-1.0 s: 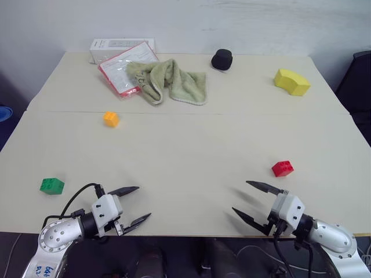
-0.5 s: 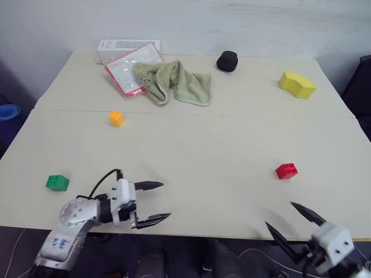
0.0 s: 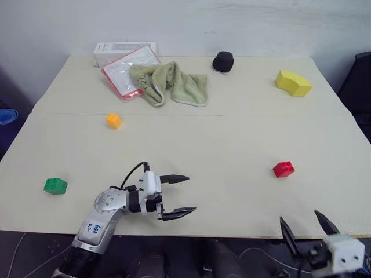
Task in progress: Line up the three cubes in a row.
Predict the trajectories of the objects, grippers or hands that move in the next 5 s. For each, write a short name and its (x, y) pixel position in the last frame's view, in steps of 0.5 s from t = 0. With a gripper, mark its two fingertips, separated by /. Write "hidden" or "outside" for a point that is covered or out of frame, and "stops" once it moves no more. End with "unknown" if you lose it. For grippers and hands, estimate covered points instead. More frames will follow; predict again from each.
red toy brick: (283, 169) (283, 169) (282, 169) (237, 178) (220, 183) (219, 184) (222, 185) (223, 186) (224, 186) (221, 185) (221, 185)
green toy brick: (56, 186) (56, 185) (57, 184) (54, 186) (53, 188) (55, 186) (57, 184) (76, 176) (107, 165) (186, 182) (197, 183)
left gripper: (190, 178)/(197, 208) (187, 178)/(194, 207) (185, 179)/(192, 207) (175, 176)/(184, 202) (156, 177)/(168, 200) (75, 205)/(102, 214) (31, 205)/(61, 200) (57, 177)/(81, 177) (103, 164)/(115, 169) (188, 175)/(187, 192) (198, 177)/(198, 192)
right gripper: (315, 210)/(281, 217) (300, 179)/(274, 184) (291, 168)/(275, 172) (239, 171)/(233, 184) (218, 172)/(217, 193) (223, 164)/(217, 194) (223, 163)/(214, 195) (227, 165)/(216, 196) (233, 169)/(220, 199) (257, 183)/(241, 210) (259, 184)/(240, 210)

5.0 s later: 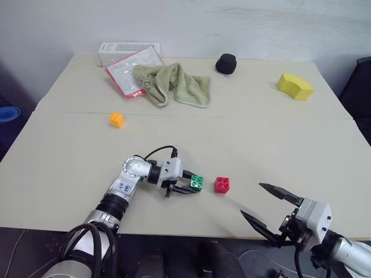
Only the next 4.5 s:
orange toy brick: (117, 120) (116, 120) (119, 119) (123, 118) (115, 119) (120, 120) (137, 150) (159, 188) (163, 179) (161, 180)
left gripper: (198, 177)/(198, 192) (166, 172)/(171, 193) (107, 162)/(125, 180) (83, 130)/(107, 135) (112, 115)/(129, 122) (117, 117)/(126, 120) (135, 143)/(138, 155) (162, 180)/(160, 193) (165, 171)/(162, 185) (143, 169)/(141, 195)
right gripper: (259, 184)/(240, 210) (258, 179)/(240, 206) (256, 156)/(235, 185) (246, 150)/(225, 180) (243, 155)/(224, 182) (246, 158)/(226, 184) (248, 166)/(233, 196) (244, 180)/(235, 214) (248, 182)/(237, 214) (263, 175)/(252, 208)

